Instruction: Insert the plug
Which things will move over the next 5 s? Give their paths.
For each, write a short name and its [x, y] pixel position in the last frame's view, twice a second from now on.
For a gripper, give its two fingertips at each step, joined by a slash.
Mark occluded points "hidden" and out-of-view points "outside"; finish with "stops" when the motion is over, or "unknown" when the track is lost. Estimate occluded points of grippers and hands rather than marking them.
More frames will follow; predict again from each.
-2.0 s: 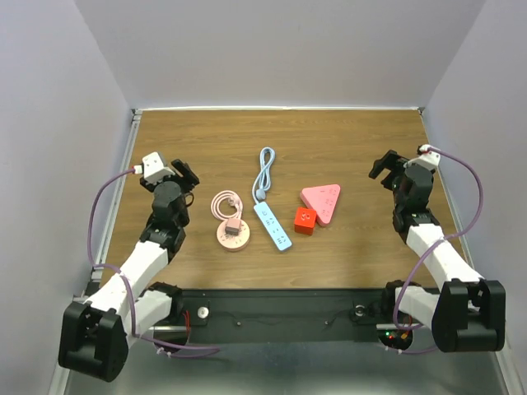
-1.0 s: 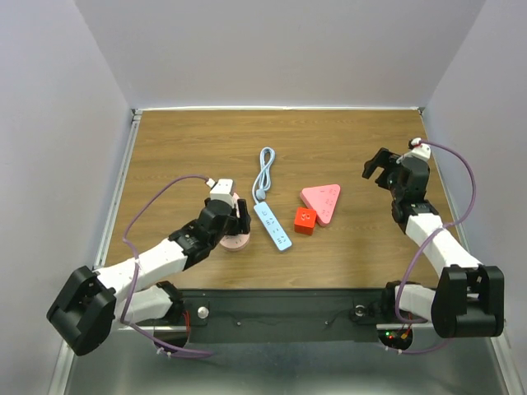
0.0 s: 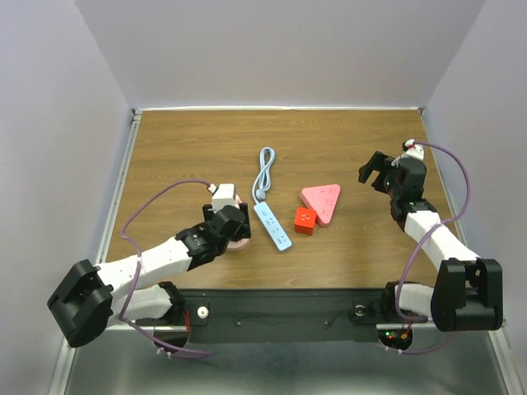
small pink plug adapter: hidden hidden [253, 215] [257, 215] [258, 215] [257, 215] [266, 205] [279, 189] [280, 184] [281, 181] [282, 178]
round pink socket with cord: [233, 235] [233, 235] [233, 235] [233, 235] [233, 235] [233, 235] [233, 235] [233, 235] [235, 233] [242, 229] [249, 225]
robot's left gripper: [224, 222]/[246, 222] [227, 228]/[242, 228] [239, 223]/[252, 224] [253, 215]/[264, 221] [252, 215]/[263, 221] [251, 216]/[261, 222] [235, 215]/[255, 221] [212, 236]/[231, 228] [211, 238]/[230, 230] [215, 233]/[230, 226] [232, 223]/[240, 221]
robot's right gripper: [361, 167]/[385, 176] [359, 164]/[383, 172] [320, 158]/[341, 156] [268, 186]/[276, 180] [255, 217]/[262, 214] [254, 219]/[257, 218] [266, 199]/[271, 197] [274, 187]/[281, 185] [276, 182]/[283, 180] [277, 180]/[284, 178] [279, 178]/[285, 176]

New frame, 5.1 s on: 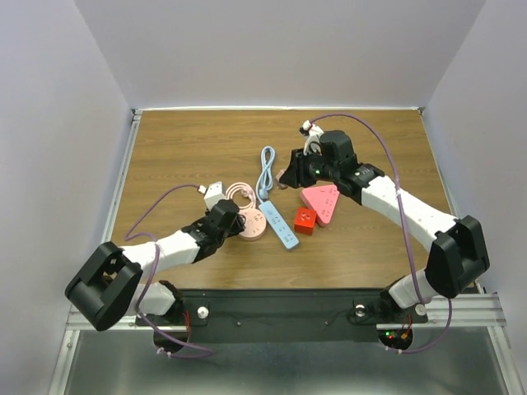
small pink plug adapter: [282, 179] [276, 189] [262, 205] hidden hidden hidden hidden hidden hidden hidden hidden
robot's left gripper: [234, 222]/[242, 220] [235, 217]/[250, 214] [199, 204]/[220, 195] [199, 206]/[221, 198] [199, 205]/[221, 197] [199, 205]/[221, 197] [199, 205]/[221, 198] [200, 206]/[222, 198] stops
robot's right gripper: [279, 179]/[285, 177] [270, 191]/[277, 188] [257, 208]/[264, 205] [249, 209]/[256, 206] [248, 211]/[255, 208] [249, 213]/[257, 210] [249, 214]/[257, 211] [250, 215]/[257, 212] [252, 219]/[259, 216] [252, 223]/[259, 219] [250, 224]/[257, 220]

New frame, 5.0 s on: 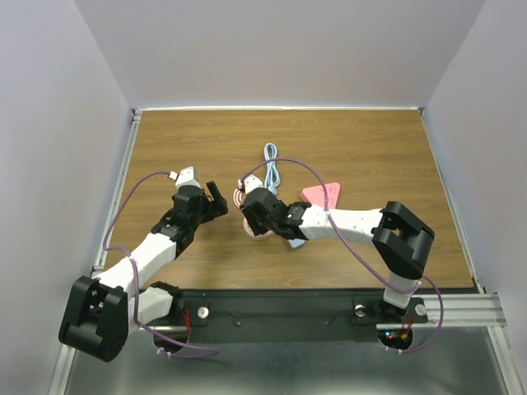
round pink socket with cord: [259, 225] [255, 222] [249, 221] [247, 220] [241, 216] [240, 207] stops
robot's left gripper: [203, 208]/[225, 201] [203, 208]/[225, 201] [204, 208]/[226, 201] [204, 208]/[226, 201] [199, 206]/[221, 199] [200, 200]/[222, 193] [199, 195]/[222, 188] [229, 163]/[251, 162] [297, 185]/[314, 189] [301, 189]/[318, 192] [303, 196]/[317, 197]
robot's right gripper: [250, 224]/[257, 220] [247, 225]/[254, 221] [242, 225]/[249, 220] [239, 225]/[246, 221] [231, 217]/[238, 214] [230, 204]/[240, 202] [242, 212]/[264, 204] [287, 188]/[315, 186] [326, 194]/[352, 200] stops

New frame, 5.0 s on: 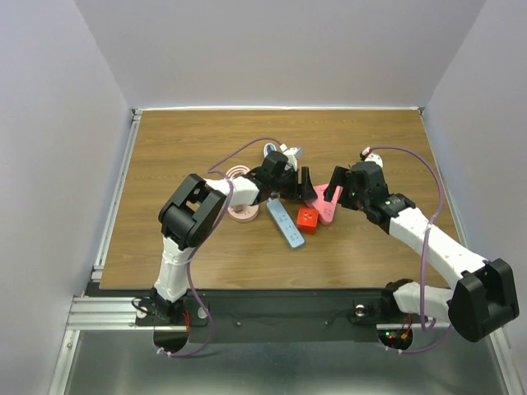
pink triangular socket: [324, 201] [328, 206] [311, 174] [308, 166] [305, 160] [306, 159] [306, 158] [305, 161] stops
robot's left gripper: [303, 196]/[317, 197] [310, 195]/[316, 194] [291, 166]/[296, 165] [279, 151]/[283, 150] [279, 152]/[282, 151] [282, 152]/[284, 151] [275, 152]/[281, 151] [220, 165]/[240, 159] [222, 200]/[244, 192] [227, 201]/[247, 195] [230, 204]/[244, 201]
robot's right gripper: [326, 191]/[352, 198] [326, 191]/[351, 197] [313, 166]/[336, 170] [303, 156]/[322, 157] [299, 159]/[313, 157] [298, 158]/[305, 155] [298, 156]/[301, 155] [301, 159]/[304, 159] [296, 159]/[298, 159] stops

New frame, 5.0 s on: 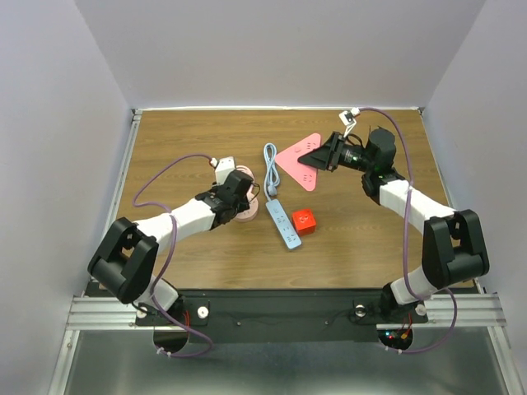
round pink socket with cord: [243, 207] [246, 199] [248, 192] [249, 187] stops
pink triangular socket: [302, 160] [301, 170] [288, 173] [277, 179] [272, 183] [272, 182] stops
robot's left gripper: [232, 203]/[242, 201] [235, 195]/[243, 194] [239, 184]/[247, 185] [240, 181]/[247, 182] stops
robot's right gripper: [298, 159]/[300, 158] [296, 169]/[298, 169] [280, 177]/[282, 178] [273, 177]/[275, 180] [266, 182]/[268, 184] [269, 179]/[272, 181] [268, 176]/[271, 179] [269, 176]/[272, 178] [269, 177]/[273, 179] stops

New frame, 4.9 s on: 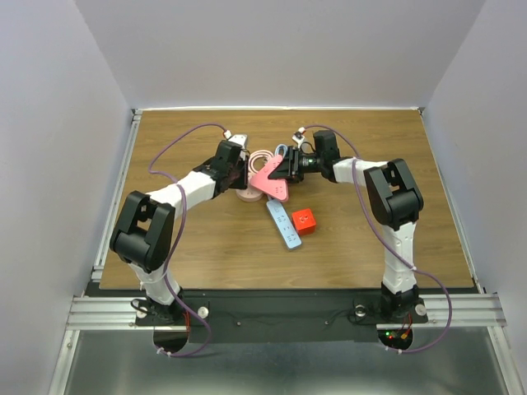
round pink socket with cord: [249, 187] [253, 184] [256, 184] [258, 184] [259, 184] [257, 184] [248, 184] [237, 182] [232, 182] stops
pink triangular socket: [273, 179] [276, 177] [281, 180] [283, 181] [283, 182] [282, 182] [272, 180] [261, 177] [256, 176] stops
robot's left gripper: [241, 182]/[248, 182] [245, 177]/[252, 178] [249, 177]/[256, 178] [249, 177]/[257, 178] [249, 177]/[256, 178] [246, 176]/[253, 177] [236, 177]/[243, 177] [225, 176]/[232, 175] [218, 175]/[226, 174] stops
robot's right gripper: [271, 179]/[275, 181] [274, 176]/[279, 179] [277, 174]/[287, 180] [279, 175]/[290, 180] [279, 177]/[291, 182] [277, 175]/[294, 179] [281, 173]/[301, 176] [283, 163]/[304, 163] [261, 156]/[277, 153] [244, 174]/[253, 171] [241, 170]/[248, 168]

